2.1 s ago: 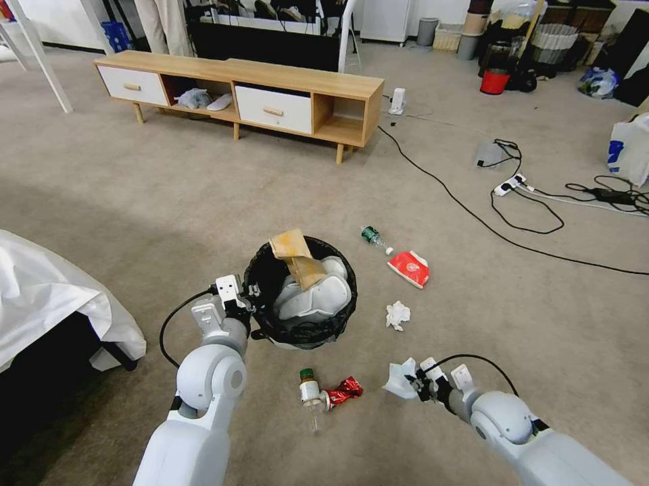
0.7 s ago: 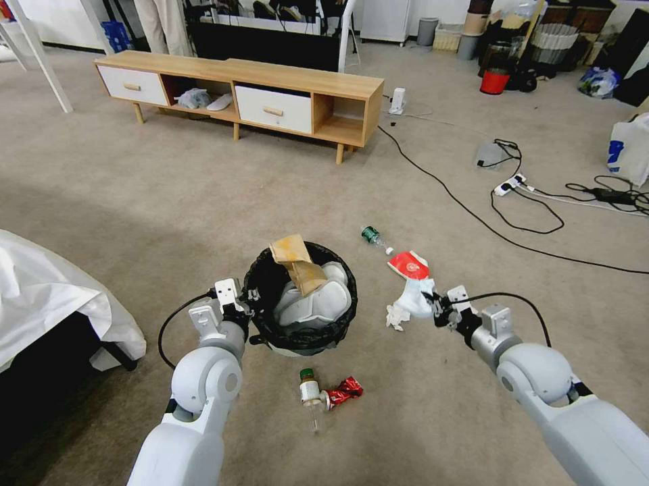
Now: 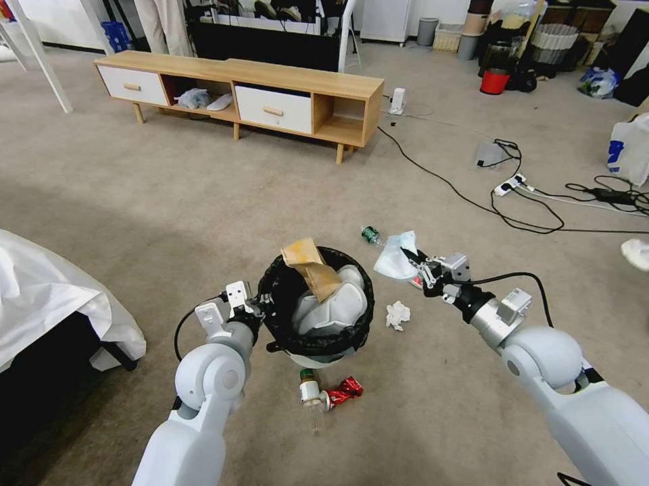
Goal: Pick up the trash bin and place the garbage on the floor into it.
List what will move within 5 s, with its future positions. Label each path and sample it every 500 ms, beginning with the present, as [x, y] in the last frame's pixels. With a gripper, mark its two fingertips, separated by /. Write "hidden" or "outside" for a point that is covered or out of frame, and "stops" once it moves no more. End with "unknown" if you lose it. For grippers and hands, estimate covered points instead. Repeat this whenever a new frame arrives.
light blue face mask: [398, 256] [373, 268] [348, 280] [335, 280] [328, 283] [329, 293] [329, 302] [338, 304] [346, 302] [340, 295] [336, 296]
robot's left gripper: [268, 291]/[270, 291] [273, 291]/[275, 291] [282, 294]/[284, 293] [281, 294]/[283, 293] [279, 292]/[281, 291] [273, 288]/[275, 287] [267, 284]/[268, 283] stops
robot's right gripper: [404, 249]/[404, 249] [372, 258]/[372, 258] [349, 271]/[349, 271] [333, 270]/[333, 270] [343, 263]/[331, 276] [356, 258]/[328, 285] [365, 264]/[335, 291] [379, 275]/[349, 303] [397, 282]/[363, 305] [404, 269]/[369, 291] [407, 261]/[370, 283]

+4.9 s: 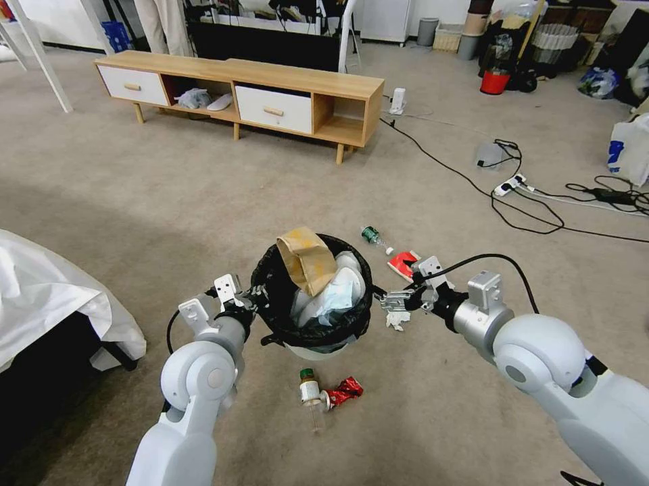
trash bin with black liner: [311, 296] [304, 292] [290, 285] [274, 276] [270, 276] [270, 281] [270, 282] [271, 284] stops
light blue face mask: [338, 297] [330, 292] [316, 285] [299, 278] [296, 276] [297, 281] [297, 282] stops
robot's left gripper: [263, 283]/[264, 282] [259, 283]/[261, 282] [239, 274]/[240, 273] [224, 268]/[226, 267] [219, 267]/[221, 266] [220, 273]/[221, 272] [219, 276]/[221, 275] [222, 276]/[223, 276] stops
robot's right gripper: [405, 262]/[369, 284] [421, 239]/[381, 260] [435, 250]/[396, 267] [429, 278]/[392, 294] [405, 313]/[373, 332] [385, 342]/[365, 371] [379, 348]/[362, 380] [370, 352]/[356, 385] [352, 341]/[340, 374] [344, 350]/[333, 384] [346, 361]/[336, 397]

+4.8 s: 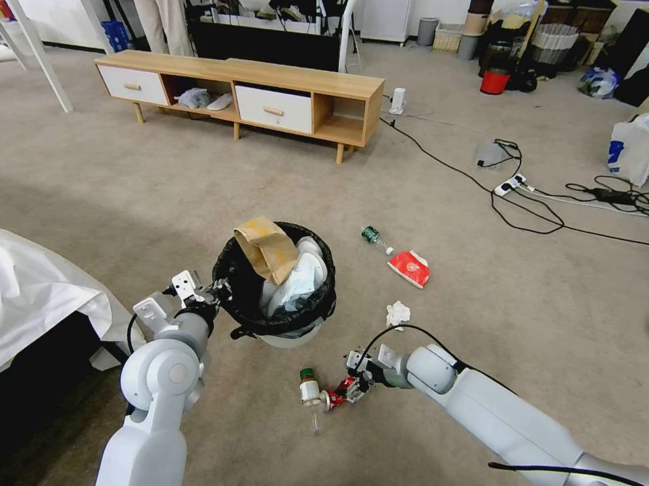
trash bin with black liner: [275, 283] [276, 286] [276, 288] [275, 288] [275, 288] [275, 288] [276, 288] [278, 288] [280, 289] [283, 289] [290, 295]
light blue face mask: [300, 283] [302, 286] [302, 287] [302, 287] [301, 287] [302, 287] [303, 287] [305, 288] [307, 288] [310, 289] [316, 295]
crushed red soda can: [342, 393] [342, 393] [341, 394] [337, 398] [333, 400] [332, 397] [341, 387] [364, 367] [387, 347] [406, 289] [407, 236]
robot's left gripper: [225, 277]/[227, 276] [227, 279]/[229, 278] [226, 280]/[228, 279] [226, 280]/[228, 279] [226, 280]/[228, 279] [227, 280]/[228, 279] [226, 280]/[228, 279] [225, 280]/[227, 279] [230, 280]/[231, 279] [233, 279]/[235, 278] [239, 283]/[241, 282]
robot's right gripper: [346, 357]/[335, 392] [345, 366]/[334, 402] [344, 366]/[334, 400] [341, 369]/[331, 403] [337, 374]/[328, 410] [334, 385]/[329, 406] [331, 390]/[330, 396] [346, 381]/[344, 387] [382, 354]/[379, 360] [409, 288]/[405, 293] [411, 225]/[406, 231]

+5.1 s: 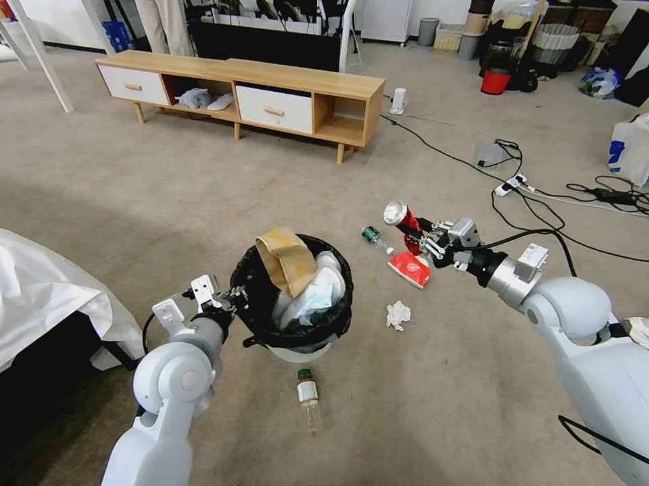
trash bin with black liner: [292, 297] [307, 302] [319, 305] [327, 308] [329, 310] [331, 310] [331, 310] [325, 308] [315, 301] [307, 296] [305, 294]
light blue face mask: [317, 297] [333, 302] [340, 308] [345, 313] [346, 316] [347, 314] [350, 310] [349, 307] [338, 300] [331, 299] [328, 299]
crushed red soda can: [407, 226] [369, 240] [342, 265] [329, 280] [326, 287] [324, 297] [321, 313] [316, 317] [305, 309] [299, 305] [297, 304]
robot's left gripper: [241, 284]/[243, 283] [257, 287]/[259, 286] [270, 289]/[272, 288] [280, 292]/[282, 291] [281, 293]/[283, 292] [281, 292]/[283, 291] [282, 292]/[284, 292] [278, 293]/[280, 292] [265, 287]/[267, 287] [257, 282]/[259, 281] [255, 281]/[257, 280]
robot's right gripper: [410, 222]/[404, 227] [374, 232]/[369, 239] [337, 262]/[333, 270] [331, 272]/[328, 279] [325, 281]/[322, 288] [325, 286]/[321, 294] [333, 275]/[318, 306] [337, 265]/[317, 305] [373, 211]/[345, 251] [429, 203]/[390, 219] [431, 240]/[391, 247]

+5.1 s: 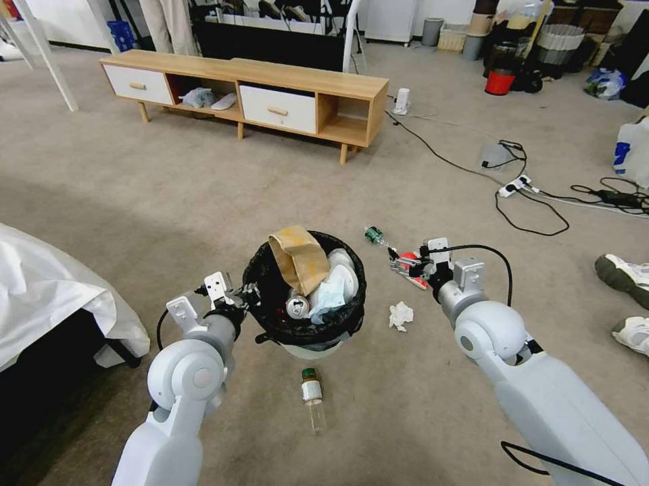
trash bin with black liner: [304, 294] [303, 294] [302, 294] [297, 291] [292, 289] [292, 289] [294, 294] [295, 297] stops
clear bottle with green cap: [313, 400] [332, 400] [334, 400] [334, 400] [334, 400] [334, 400] [334, 400] [334, 400] [334, 400] [334, 400] [343, 393]
robot's left gripper: [255, 281]/[257, 280] [255, 281]/[256, 280] [252, 281]/[254, 280] [247, 276]/[249, 275] [241, 275]/[243, 274] [241, 277]/[243, 276] [243, 283]/[245, 282] [248, 286]/[250, 286] stops
robot's right gripper: [429, 241]/[389, 248] [427, 243]/[387, 250] [430, 245]/[391, 252] [429, 275]/[391, 281] [399, 324]/[362, 327] [367, 346]/[331, 352] [350, 370]/[315, 379] [358, 376]/[325, 384] [345, 380]/[312, 390] [344, 381]/[312, 391] [340, 387]/[324, 392]

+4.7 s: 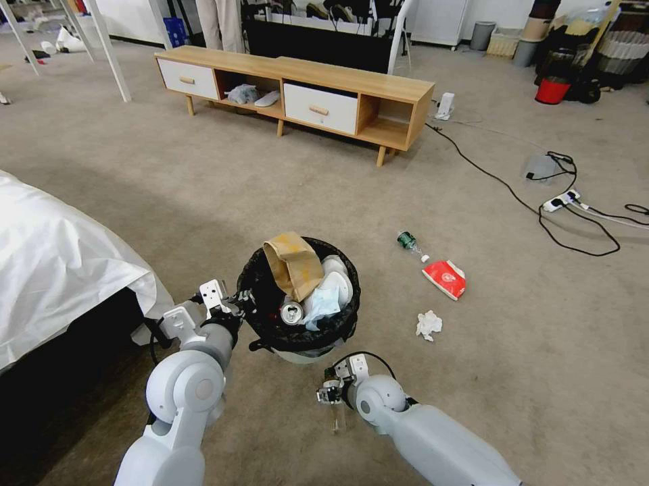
trash bin with black liner: [298, 300] [298, 300] [297, 300] [298, 301] [300, 304] [304, 314] [312, 315] [326, 314] stops
light blue face mask: [322, 305] [322, 305] [322, 306] [323, 306] [324, 309] [328, 316] [336, 315] [349, 314] [353, 318] stops
crushed red soda can: [291, 310] [291, 310] [290, 311] [290, 312] [292, 315] [295, 322] [303, 322] [317, 322] stops
clear bottle with green cap: [334, 400] [350, 389] [366, 378] [393, 339] [414, 285] [398, 236] [370, 234] [353, 259] [336, 274] [328, 280] [324, 283]
robot's left gripper: [249, 287]/[251, 286] [250, 288]/[251, 287] [248, 290]/[250, 289] [247, 286]/[249, 286] [250, 292]/[252, 291] [253, 299]/[255, 299] [259, 299]/[261, 298] [278, 295]/[280, 295] stops
robot's right gripper: [343, 383]/[316, 391] [339, 387]/[327, 390] [353, 377]/[343, 380] [395, 329]/[384, 330] [420, 263]/[408, 264] [402, 214]/[389, 218] [368, 217]/[357, 226] [349, 241]/[339, 253] [329, 259]/[320, 271] [325, 267]/[316, 278] [318, 269]/[310, 279]

